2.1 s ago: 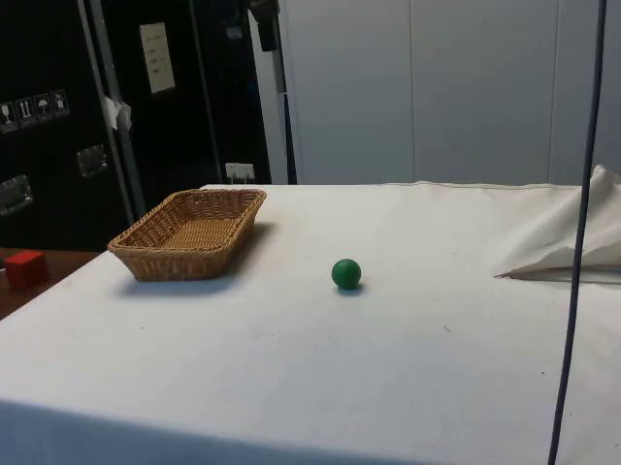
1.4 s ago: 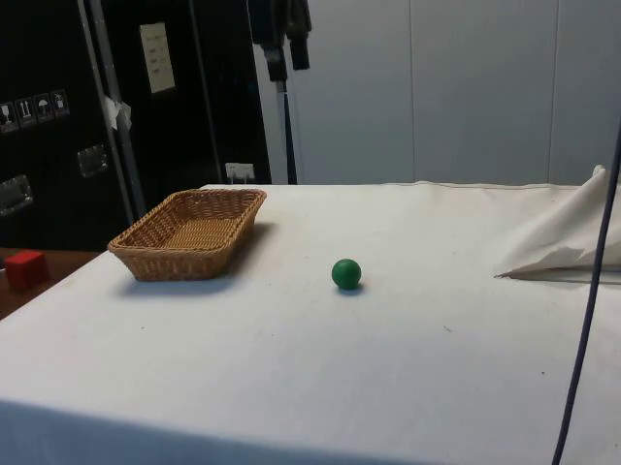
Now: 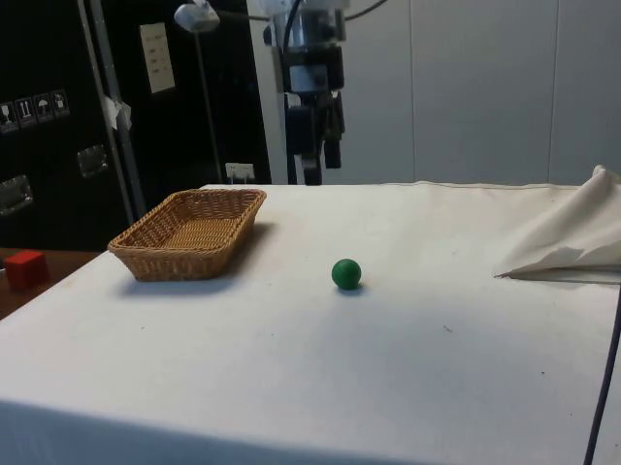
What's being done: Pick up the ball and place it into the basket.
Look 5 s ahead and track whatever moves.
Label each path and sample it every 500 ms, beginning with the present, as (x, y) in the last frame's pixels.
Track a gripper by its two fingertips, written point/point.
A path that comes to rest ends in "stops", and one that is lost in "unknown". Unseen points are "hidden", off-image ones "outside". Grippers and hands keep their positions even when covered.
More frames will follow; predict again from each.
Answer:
green ball: (346, 274) (346, 274) (346, 274) (346, 274) (346, 274) (346, 274) (345, 278) (342, 270) (333, 241) (321, 215) (303, 191)
black robot gripper: (313, 183)/(333, 167) (323, 212)/(342, 192) (330, 238)/(348, 218) (333, 263)/(351, 239) (333, 284)/(351, 257) (335, 292)/(352, 265) (338, 292)/(349, 276) (335, 282)/(346, 267) (327, 252)/(338, 238) (314, 225)/(326, 212) (296, 200)/(309, 188)

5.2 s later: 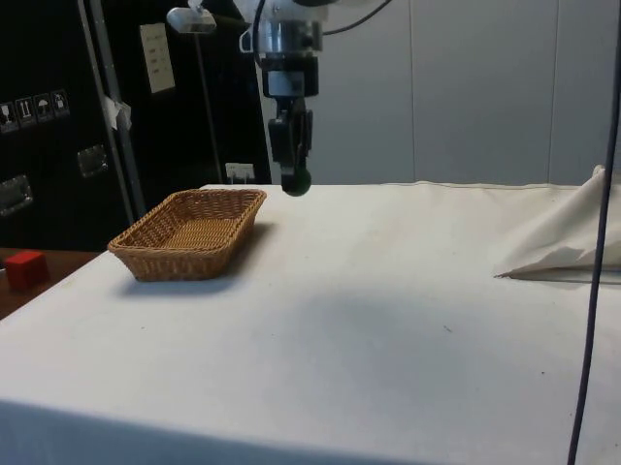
green ball: (296, 181) (269, 177) (244, 171) (220, 191) (207, 203) (207, 221) (210, 227) (213, 232) (215, 238) stops
black robot gripper: (289, 190)/(302, 178) (262, 185)/(275, 174) (236, 179)/(249, 169) (213, 200)/(227, 188) (200, 212)/(213, 200) (200, 231)/(213, 217) (202, 218)/(218, 203) (203, 205)/(222, 190) (205, 192)/(226, 176) (218, 176)/(240, 162) (232, 161)/(254, 147)

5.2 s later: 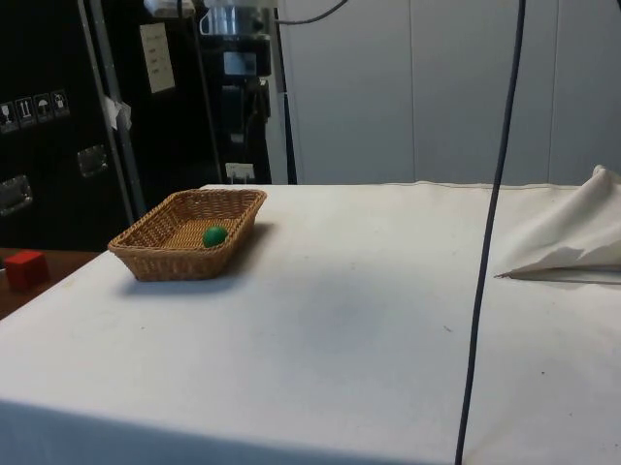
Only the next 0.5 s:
black robot gripper: (238, 155)/(260, 141) (262, 157)/(280, 144)

